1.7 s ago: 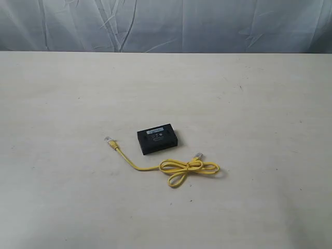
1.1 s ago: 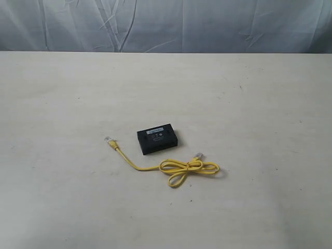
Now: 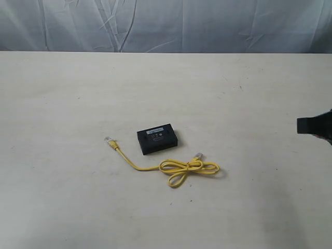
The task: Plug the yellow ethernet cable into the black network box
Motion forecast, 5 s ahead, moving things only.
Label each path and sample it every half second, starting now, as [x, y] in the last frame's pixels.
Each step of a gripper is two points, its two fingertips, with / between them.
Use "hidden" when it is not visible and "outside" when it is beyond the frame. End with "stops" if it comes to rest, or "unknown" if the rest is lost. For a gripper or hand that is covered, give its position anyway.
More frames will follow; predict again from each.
yellow ethernet cable: [168, 164] [168, 164] [168, 164] [169, 164] [169, 164] [176, 159] [221, 164] [238, 170] [238, 172] [238, 172] [238, 176]
robot's right gripper: [314, 131]/[314, 131] [205, 136]/[205, 136] [123, 159]/[126, 156] [116, 158]/[124, 151] [116, 160]/[124, 154] [124, 160]/[125, 159] [161, 155]/[162, 154] [190, 167]/[191, 166] [193, 165]/[194, 164] [188, 165]/[189, 164] [187, 167]/[188, 166]

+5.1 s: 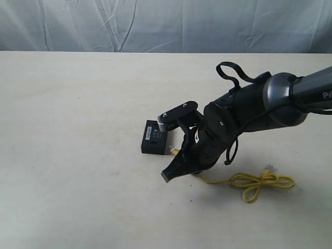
yellow ethernet cable: [239, 176] [228, 177] [223, 178] [223, 178] [224, 178] [227, 181] [228, 186] [227, 181] [227, 177] [230, 172] [234, 167]
robot's left gripper: outside outside outside outside [47, 106]/[47, 106] [116, 89]/[116, 89] [149, 127]/[149, 127] [143, 135]/[143, 135] [141, 134]/[141, 134] [141, 139]/[141, 139] [139, 132]/[139, 132]
robot's right gripper: [186, 170]/[187, 170] [173, 175]/[174, 174] [173, 175]/[174, 174] [173, 175]/[174, 174] [175, 177]/[176, 176] [178, 181]/[179, 180] [177, 187]/[178, 186] [177, 177]/[178, 176] [175, 169]/[176, 168] [183, 170]/[184, 169] [187, 163]/[188, 162]

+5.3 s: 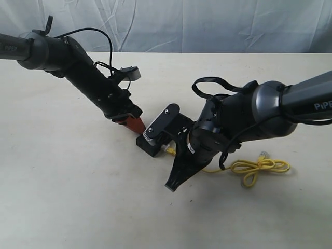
robot's left gripper: [145, 134]/[145, 134] [145, 137]/[145, 137] [145, 139]/[145, 139] [142, 139]/[142, 140] [76, 77]/[77, 77] outside outside outside outside stops
robot's right gripper: [185, 163]/[186, 162] [181, 163]/[181, 161] [180, 163]/[181, 162] [169, 170]/[183, 154] [206, 122]/[207, 122] [272, 77]/[272, 77] [311, 53]/[311, 53] outside outside outside outside

